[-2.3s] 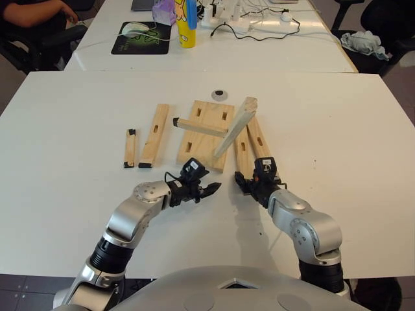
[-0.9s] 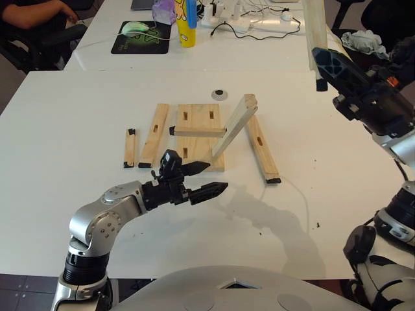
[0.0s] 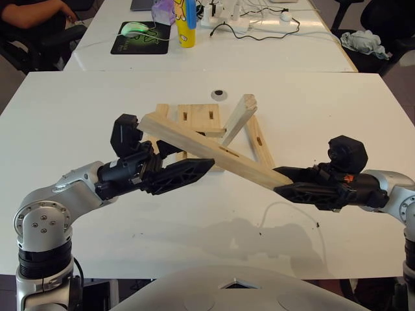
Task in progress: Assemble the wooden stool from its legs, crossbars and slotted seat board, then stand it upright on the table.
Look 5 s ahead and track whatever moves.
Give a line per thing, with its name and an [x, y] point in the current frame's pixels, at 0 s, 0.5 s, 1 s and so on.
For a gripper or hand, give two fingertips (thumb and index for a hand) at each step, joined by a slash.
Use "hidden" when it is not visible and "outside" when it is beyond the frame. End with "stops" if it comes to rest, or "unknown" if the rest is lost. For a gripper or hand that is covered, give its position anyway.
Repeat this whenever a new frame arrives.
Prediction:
wooden stool leg: [235, 127] [235, 127] [235, 127] [235, 127] [235, 127] [235, 127] [235, 127] [235, 127] [235, 127] [236, 124] [240, 117]
short wooden crossbar: [198, 132] [198, 132] [198, 132] [198, 132] [198, 132] [198, 132] [198, 132] [198, 132] [198, 132] [200, 130] [205, 125]
wooden stool leg: [219, 154] [216, 155] [215, 154] [209, 157] [207, 155] [212, 148] [213, 147] [195, 147] [172, 146] [154, 141] [142, 131]
left gripper: [204, 134]/[215, 161] [204, 127]/[210, 143] [198, 118]/[200, 124] [197, 115]/[199, 121] [200, 108]/[203, 114] [193, 111]/[201, 121] [195, 123]/[204, 132] [179, 127]/[188, 136] [157, 130]/[165, 137] [140, 127]/[147, 133] [129, 117]/[137, 123]
right gripper: [274, 189]/[272, 169] [269, 189]/[269, 170] [270, 182]/[270, 166] [251, 194]/[254, 177] [243, 198]/[248, 180] [248, 191]/[254, 175] [251, 191]/[257, 175] [253, 189]/[257, 174] [255, 185]/[257, 171] [251, 180]/[253, 168] [239, 170]/[240, 163]
human hand: [71, 14]/[77, 21] [71, 14]/[77, 21] [71, 14]/[77, 21] [71, 14]/[77, 21] [71, 14]/[77, 21] [71, 14]/[77, 21] [71, 14]/[77, 21] [77, 18]/[81, 24] [83, 22]/[87, 27] stops

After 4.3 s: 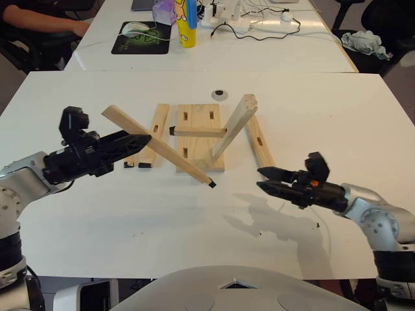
slotted wooden seat board: [200, 137] [201, 133] [203, 130] [205, 127] [206, 129] [208, 131] [209, 133] [210, 137] stops
wooden stool leg: [235, 127] [239, 120] [243, 113] [246, 107] [250, 107] [254, 108] [257, 108] [256, 106] stops
short wooden crossbar: [198, 132] [203, 127] [208, 122] [212, 118] [217, 120] [221, 122] [225, 124] [228, 126] [231, 127] stops
wooden stool leg: [158, 146] [147, 135] [136, 124] [127, 116] [131, 117] [135, 118] [142, 120] [162, 124] [182, 128] [181, 131] [180, 133]
left gripper: [144, 131]/[152, 137] [134, 121]/[141, 127] [123, 111]/[130, 117] [116, 103]/[123, 109] [119, 105]/[127, 111] [123, 107]/[130, 112] [131, 109]/[138, 115] [154, 112]/[162, 120] [176, 115]/[186, 126] [174, 120]/[183, 129] [172, 123]/[181, 131]
right gripper: [256, 183]/[257, 170] [244, 174]/[245, 165] [231, 165]/[233, 160] [221, 157]/[223, 155] [221, 156]/[223, 154] [222, 155]/[224, 153] [221, 155]/[223, 153] [220, 159]/[222, 157] [219, 163]/[220, 161] [218, 163]/[220, 161] [221, 159]/[223, 157]

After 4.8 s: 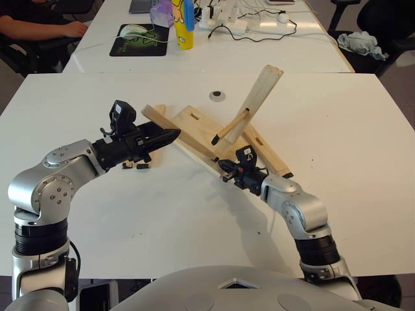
slotted wooden seat board: [211, 140] [211, 139] [211, 138] [211, 137] [213, 133] [214, 131] [217, 132] [217, 132] [218, 132] [221, 135] [226, 139]
wooden stool leg: [254, 105] [256, 103] [257, 102] [259, 100] [258, 108] [259, 114] [261, 117] [261, 117] [262, 116] [265, 122] [269, 130]
short wooden crossbar: [230, 127] [233, 125] [236, 124] [239, 122] [229, 123] [224, 124] [224, 125] [224, 125] [226, 125] [228, 129] [230, 135]
left gripper: [172, 122]/[181, 131] [172, 123]/[182, 132] [173, 124]/[183, 133] [173, 125]/[184, 133] [168, 125]/[178, 133] [165, 125]/[175, 133] [163, 126]/[173, 134] [163, 126]/[173, 134] [164, 126]/[174, 134] [166, 128]/[176, 136] [166, 124]/[175, 133]
right gripper: [217, 163]/[219, 161] [227, 153]/[228, 151] [236, 144]/[238, 142] [245, 134]/[247, 132] [240, 143]/[242, 141] [237, 153]/[240, 150] [239, 161]/[243, 157] [222, 168]/[233, 158] [222, 168]/[231, 156] [223, 173]/[230, 159] [226, 181]/[231, 165]

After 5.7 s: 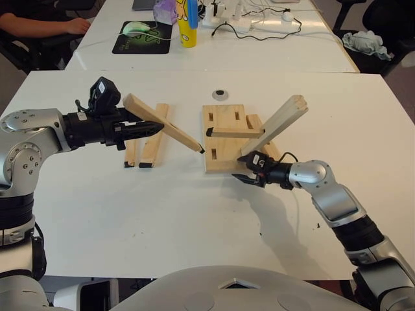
wooden stool leg: [163, 124] [164, 122] [173, 123] [182, 123] [186, 125] [186, 127] [190, 126] [199, 124] [203, 128] [208, 125] [210, 124]
left gripper: [156, 115]/[165, 125] [156, 115]/[165, 124] [165, 115]/[174, 126] [174, 115]/[183, 127] [179, 116]/[187, 130] [178, 118]/[185, 132] [184, 116]/[190, 130] [195, 115]/[201, 129] [201, 118]/[207, 134] [208, 115]/[213, 130] [193, 104]/[200, 121]
right gripper: [231, 174]/[237, 159] [227, 156]/[230, 152] [228, 156]/[231, 153] [229, 156]/[232, 154] [229, 156]/[232, 154] [229, 156]/[231, 154] [229, 155]/[231, 154] [227, 156]/[230, 155] [223, 159]/[226, 157] stops
human hand: [86, 20]/[91, 25] [86, 20]/[91, 25] [85, 21]/[90, 25] [84, 21]/[89, 26] [84, 22]/[88, 26] [85, 22]/[89, 27] [85, 22]/[90, 27] [86, 23]/[91, 28] [88, 27]/[93, 32] [90, 30]/[95, 35] [90, 31]/[95, 36]

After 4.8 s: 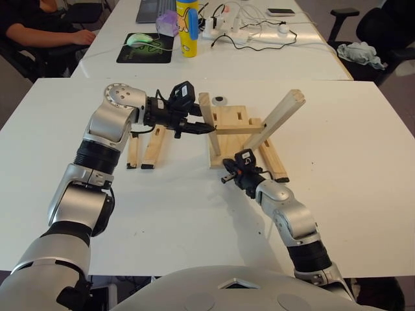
slotted wooden seat board: [231, 136] [230, 135] [230, 135] [230, 135] [230, 135] [230, 135] [231, 132] [231, 131] [228, 130] [225, 127] [224, 127]
wooden stool leg: [274, 121] [273, 119] [273, 119] [273, 119] [273, 119] [273, 119] [277, 117] [279, 115] [273, 115] [265, 115] [265, 115]
short wooden crossbar: [238, 130] [237, 128] [237, 128] [237, 128] [237, 128] [237, 128] [240, 127] [241, 126] [236, 124] [230, 121] [229, 121]
wooden stool leg: [210, 124] [209, 124] [209, 124] [209, 124] [209, 124] [209, 124] [211, 122] [212, 121] [206, 119] [198, 114] [197, 112]
left gripper: [211, 113]/[215, 129] [167, 92]/[178, 110] [225, 46]/[231, 53] [236, 36]/[241, 40] [225, 14]/[230, 17] [232, 49]/[237, 51] [181, 70]/[185, 71] [158, 83]/[161, 84] [164, 93]/[168, 93] [168, 96]/[171, 96] [167, 91]/[170, 91]
right gripper: [222, 160]/[225, 158] [222, 159]/[224, 157] [222, 159]/[224, 157] [222, 159]/[224, 157] [222, 159]/[224, 157] [221, 159]/[224, 157] [241, 149]/[243, 147] [254, 148]/[256, 146] [253, 152]/[256, 150] [253, 153]/[255, 151] [297, 116]/[300, 115]
human hand: [91, 32]/[96, 36] [88, 30]/[93, 34] [89, 31]/[94, 35] [89, 32]/[94, 36] [89, 32]/[94, 36] [88, 32]/[94, 36] [86, 24]/[91, 29] [85, 21]/[89, 26] stops

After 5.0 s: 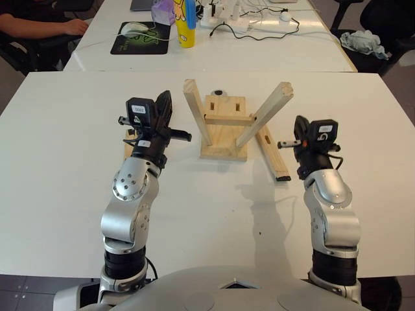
slotted wooden seat board: [224, 127] [224, 127] [226, 127] [226, 127] [223, 127] [219, 128] [214, 129] [213, 131] [218, 135] stops
wooden stool leg: [265, 115] [265, 115] [268, 113] [267, 113] [261, 115] [251, 118] [234, 122] [217, 125] [200, 127] [197, 127] [189, 118]
short wooden crossbar: [229, 121] [229, 121] [232, 120] [231, 120] [226, 121] [217, 122] [203, 121] [194, 116] [189, 107] [187, 106] [191, 101]
wooden stool leg: [197, 112] [197, 112] [201, 113] [200, 113] [194, 112] [185, 110] [173, 105] [170, 97] [175, 86] [177, 84] [189, 81]
left gripper: [167, 91]/[170, 91] [180, 88]/[184, 89] [166, 96]/[169, 96] [180, 128]/[184, 129] [204, 147]/[207, 149] [215, 158]/[217, 161] [204, 156]/[207, 159] [193, 150]/[196, 154] [181, 140]/[184, 142] [181, 147]/[183, 150] [185, 162]/[188, 165]
right gripper: [297, 116]/[300, 115] [289, 99]/[292, 98] [294, 108]/[298, 107] [279, 124]/[283, 124] [261, 130]/[263, 129] [243, 134]/[245, 132] [228, 135]/[230, 132] [217, 136]/[219, 133] [210, 137]/[211, 135] [233, 135]/[234, 132] [248, 142]/[249, 140]

